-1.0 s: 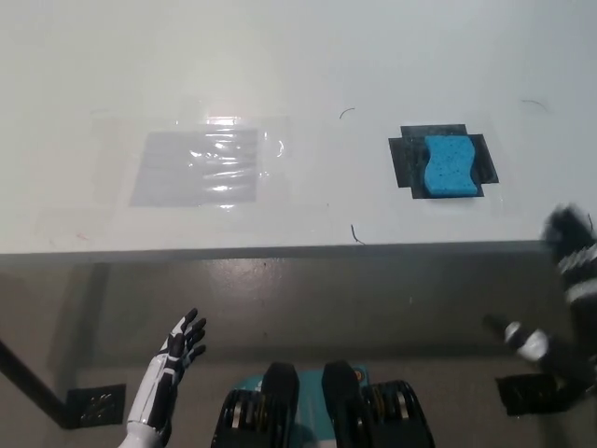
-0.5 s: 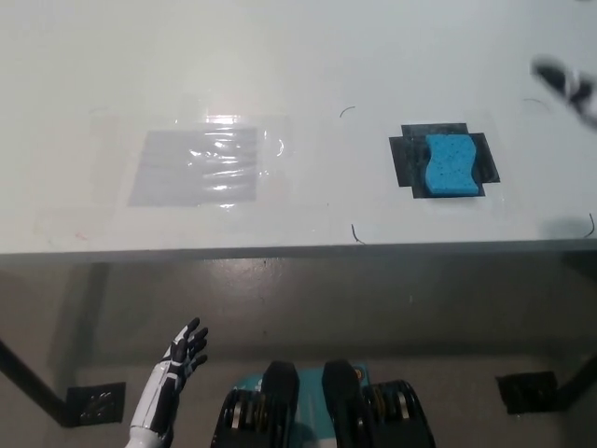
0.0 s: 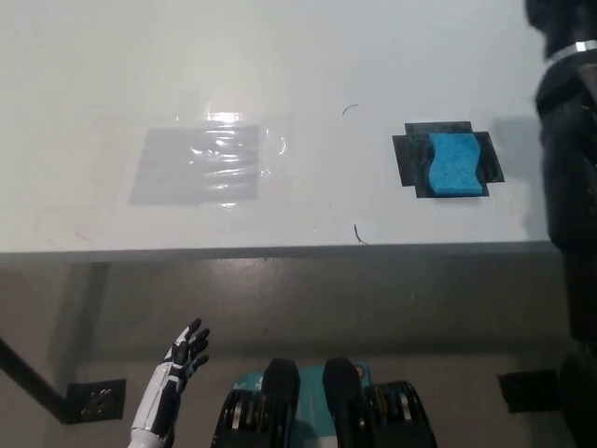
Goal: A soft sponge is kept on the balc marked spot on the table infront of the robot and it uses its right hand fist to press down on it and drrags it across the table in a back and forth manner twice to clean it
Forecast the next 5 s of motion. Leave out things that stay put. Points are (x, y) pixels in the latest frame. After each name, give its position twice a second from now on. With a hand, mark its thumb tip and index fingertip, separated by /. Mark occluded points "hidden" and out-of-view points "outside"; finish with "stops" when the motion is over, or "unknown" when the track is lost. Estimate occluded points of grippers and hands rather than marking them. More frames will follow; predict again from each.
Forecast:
blue sponge: (452, 165) (452, 165) (452, 166) (437, 171) (345, 183) (280, 202) (387, 177) (593, 185) hidden (535, 177) (463, 174)
left robot hand: (185, 342)/(199, 320) (191, 342)/(205, 320) (196, 341)/(210, 316) (199, 338)/(212, 312) stops
right robot hand: outside (415, 49)/(471, 32) (431, 142)/(467, 132) (412, 148)/(450, 138) (305, 158)/(353, 149) (235, 183)/(283, 167) (347, 158)/(395, 146) (557, 155)/(595, 151) outside (505, 145)/(557, 146) (435, 146)/(481, 141)

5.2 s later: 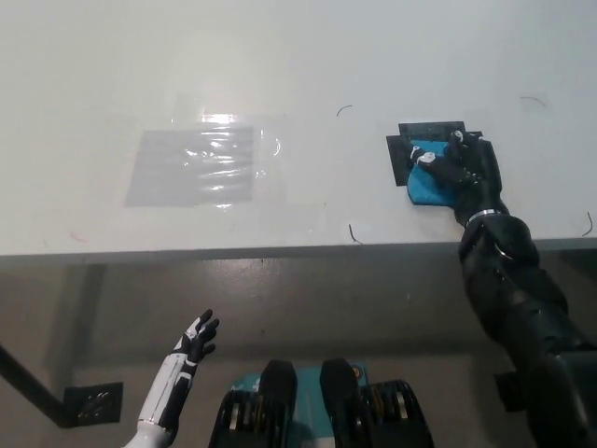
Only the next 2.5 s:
left robot hand: (198, 338)/(211, 311) (196, 346)/(210, 319) (197, 350)/(209, 323) (197, 352)/(210, 326) (201, 329)/(214, 303) (204, 310)/(217, 284)
right robot hand: (407, 147)/(451, 139) (417, 143)/(445, 101) (443, 123)/(517, 52) (489, 172)/(572, 84) (466, 306)/(537, 201) (427, 367)/(475, 265)

